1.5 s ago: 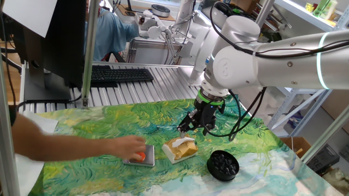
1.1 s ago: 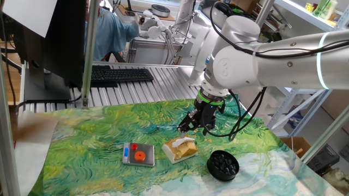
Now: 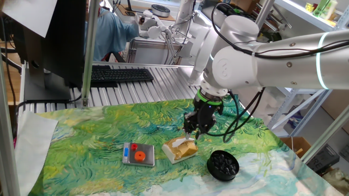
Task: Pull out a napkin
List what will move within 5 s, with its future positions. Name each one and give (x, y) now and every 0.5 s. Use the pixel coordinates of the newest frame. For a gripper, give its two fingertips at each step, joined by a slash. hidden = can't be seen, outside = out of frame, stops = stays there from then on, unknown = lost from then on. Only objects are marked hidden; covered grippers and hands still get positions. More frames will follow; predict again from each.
gripper: (186, 138)/(196, 139) (191, 139)/(191, 139) (191, 139)/(191, 139) (191, 139)/(191, 139) (191, 139)/(191, 139) (190, 139)/(190, 139) (190, 136)/(190, 136) (190, 134)/(190, 134) (189, 134)/(189, 134) (189, 131)/(189, 131) (189, 130)/(189, 130)

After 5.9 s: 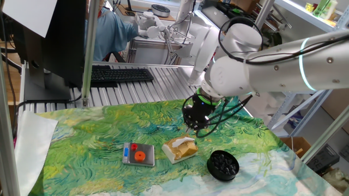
gripper: (186, 132)/(186, 132) (186, 132)/(186, 132) (184, 132)/(187, 135) (184, 134)/(188, 137) (183, 135)/(187, 138) (183, 136)/(187, 138) (182, 136)/(185, 138) (181, 137)/(185, 140) (183, 141)/(187, 143) stops

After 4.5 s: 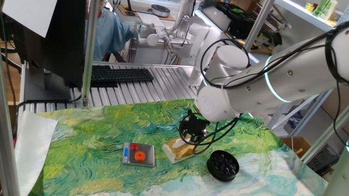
white paper napkin: (181, 143) (181, 143) (181, 142) (186, 139) (191, 135) (193, 134) (193, 135) (194, 135) (191, 144) (189, 152) (190, 154)
gripper: (183, 140)/(187, 143) (185, 142)/(186, 142) (186, 140)/(186, 140) (192, 133)/(192, 133) (198, 126)/(198, 126) (201, 124)/(201, 124) (203, 124)/(203, 124) (201, 125)/(201, 125) (200, 130)/(200, 130) (200, 140)/(200, 140) (200, 140)/(200, 140)

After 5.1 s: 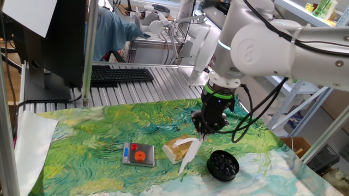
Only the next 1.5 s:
white paper napkin: (190, 154) (162, 174) stops

